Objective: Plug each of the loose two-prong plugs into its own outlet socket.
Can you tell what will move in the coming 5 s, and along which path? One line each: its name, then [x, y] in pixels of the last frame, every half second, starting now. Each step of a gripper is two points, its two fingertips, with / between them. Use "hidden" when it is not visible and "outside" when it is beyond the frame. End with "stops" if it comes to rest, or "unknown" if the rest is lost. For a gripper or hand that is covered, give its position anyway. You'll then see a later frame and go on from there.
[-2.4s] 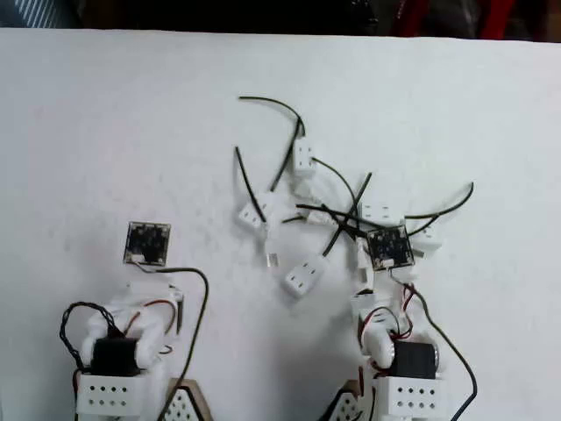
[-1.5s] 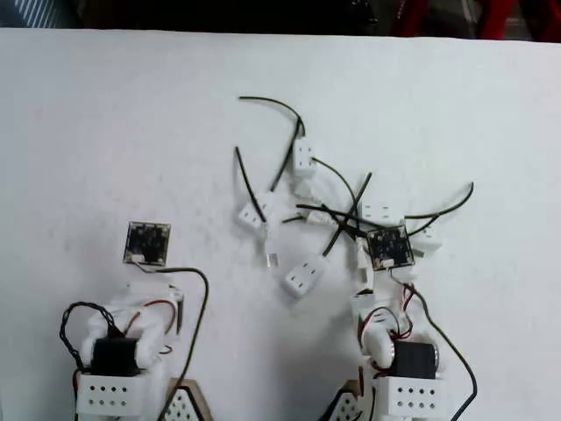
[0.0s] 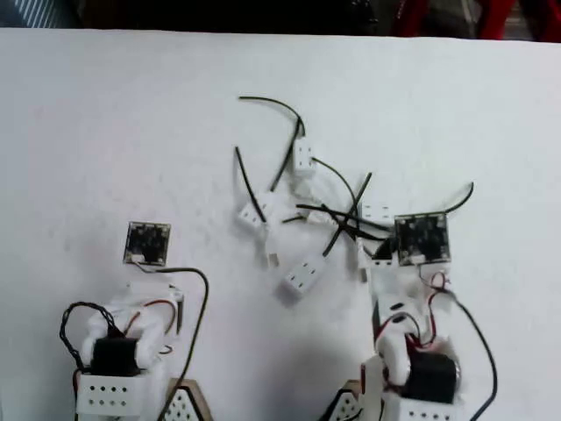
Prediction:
white plug with black cord: [363, 258] hidden hidden hidden hidden hidden hidden hidden hidden [332, 218] [274, 227]
left gripper: [158, 289]/[168, 291] [158, 289]/[168, 291] [158, 289]/[168, 291] [158, 289]/[168, 291] [158, 289]/[168, 291] [158, 289]/[168, 291] [157, 288]/[168, 290] [155, 285]/[166, 286] [154, 281]/[164, 283] [149, 254]/[159, 255] [147, 202]/[154, 202]
right gripper: [387, 239]/[394, 239] [357, 243]/[374, 237] [333, 244]/[359, 233] [341, 246]/[373, 237] [346, 254]/[375, 246] [351, 255]/[372, 250] [354, 252]/[369, 248] [350, 241]/[365, 237] [347, 229]/[361, 225] [325, 222]/[339, 218] [267, 231]/[283, 225]

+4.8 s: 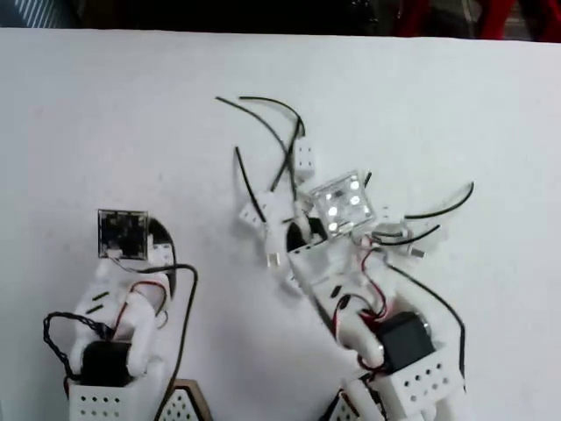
white plug with black cord: [300, 218] [250, 244] [237, 263] [246, 270] [293, 236] [342, 206] [355, 203] [358, 203] [364, 201] [369, 200] [351, 206]
white plug with black cord: [269, 241] [269, 241] [269, 241] [269, 241] [269, 241] [269, 241] [269, 241] [272, 240] [277, 239] [281, 238] [276, 240]
left gripper: [144, 217]/[153, 218] [156, 192]/[175, 192] [183, 195]/[221, 203] [210, 213]/[247, 234] [171, 211]/[211, 225] [152, 215]/[189, 225] [195, 220]/[222, 239] [225, 213]/[246, 237] [234, 204]/[250, 226] [244, 194]/[255, 215] [209, 180]/[223, 200]
right gripper: [294, 222]/[309, 218] [244, 250]/[259, 242] [230, 271]/[244, 261] [233, 273]/[247, 262] [270, 239]/[289, 233] [313, 211]/[335, 212] [326, 207]/[349, 210] [330, 207]/[352, 210] [335, 206]/[358, 209] [341, 205]/[364, 209] [325, 213]/[347, 214]

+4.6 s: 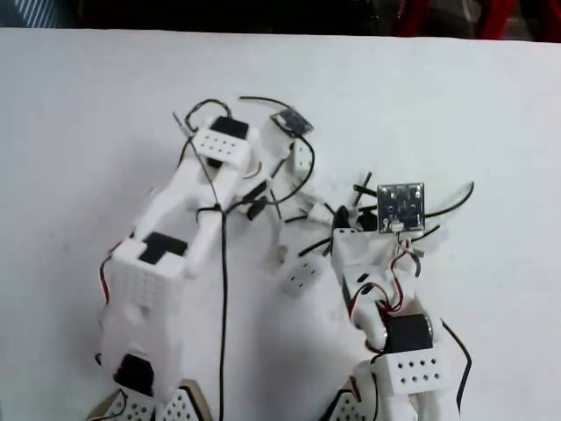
white plug with black cord: [370, 200] [346, 208] [322, 216] [273, 208] [223, 199] [194, 200] [194, 193] [193, 186] [187, 194] [184, 201] [184, 200]
white plug with black cord: [282, 238] [274, 240] [266, 242] stops
left gripper: [245, 192]/[256, 212] [200, 177]/[215, 197] [154, 161]/[175, 181] [121, 197]/[148, 206] [96, 238]/[129, 233] [92, 240]/[125, 234] [93, 241]/[126, 235] [94, 242]/[127, 236] stops
right gripper: [342, 205]/[365, 209] [320, 215]/[342, 215] [299, 225]/[320, 221] [257, 228]/[275, 218] [214, 226]/[230, 212] [194, 219]/[209, 205] [190, 217]/[206, 202] [187, 215]/[203, 200] [188, 221]/[204, 205] [192, 228]/[208, 211] [195, 228]/[209, 211]

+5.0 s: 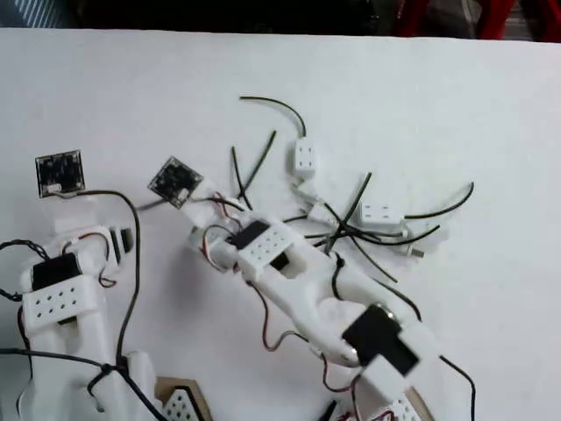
white plug with black cord: [184, 200] [200, 177] [258, 135] [317, 94] [331, 92] [323, 112] stops
white plug with black cord: [265, 243] [274, 215] [274, 219] [274, 222] [274, 224] [274, 224] hidden hidden hidden hidden hidden
right gripper: [195, 228]/[209, 211] [184, 189]/[202, 176] [244, 153]/[263, 144] [305, 116]/[324, 111] [322, 110]/[346, 107] [307, 135]/[342, 126] [279, 186]/[310, 176] [258, 227]/[285, 215] stops

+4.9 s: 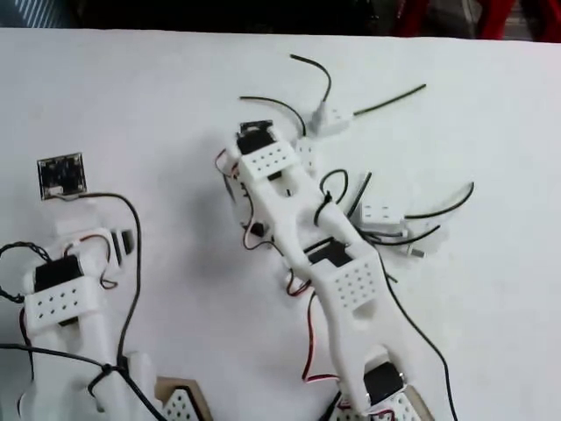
white plug with black cord: hidden hidden hidden [271, 231] [270, 236] [266, 233] [253, 220] [249, 215] [251, 214] [246, 222] [259, 211]
left gripper: [96, 246]/[129, 241] [96, 246]/[129, 241] [96, 246]/[129, 241] [96, 246]/[129, 241] [96, 246]/[129, 241] [97, 246]/[131, 242] [102, 246]/[135, 243] [124, 232]/[158, 232] [160, 208]/[194, 213] [200, 175]/[235, 187] [213, 180]/[251, 192]
right gripper: [256, 230]/[283, 218] [258, 229]/[283, 218] [260, 228]/[284, 218] [261, 231]/[282, 221] [261, 236]/[279, 228] [258, 236]/[274, 229] [248, 230]/[264, 222] [245, 226]/[260, 218] [245, 223]/[260, 215] [237, 226]/[255, 219] [251, 223]/[266, 215]

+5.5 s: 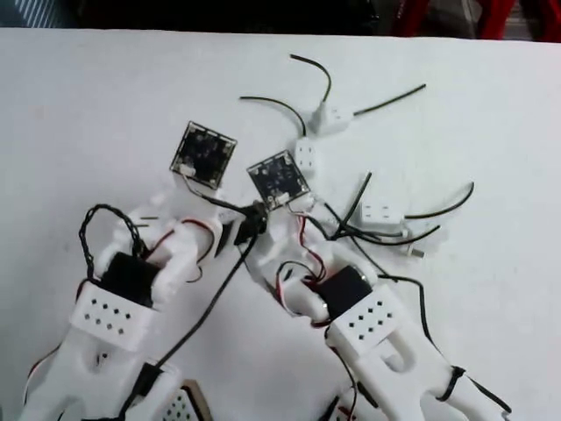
white plug with black cord: [266, 218] [277, 212] [342, 180] [381, 161] [383, 161] [385, 161] [365, 166] [269, 198] [231, 225] stops
white outlet socket with black cord: [305, 275] [305, 275] [305, 275] [305, 275] hidden hidden [237, 230] stops
white plug with black cord: [309, 192] [309, 192] [309, 192] [309, 192] [309, 192] [302, 191] [288, 189] stops
left gripper: [224, 190]/[262, 205] [208, 189]/[248, 199] [241, 227]/[268, 249] [264, 247]/[282, 275] [271, 241]/[285, 265] [261, 227]/[275, 249] [217, 210]/[238, 227] [148, 227]/[178, 232] [130, 251]/[160, 255] stops
right gripper: [256, 225]/[271, 215] [260, 212]/[278, 205] [323, 172]/[344, 173] [362, 147]/[384, 153] [364, 146]/[386, 153] [365, 145]/[387, 153] [347, 153]/[369, 158] [259, 197]/[277, 189] [219, 228]/[236, 214] [218, 234]/[235, 220] [223, 237]/[239, 222]

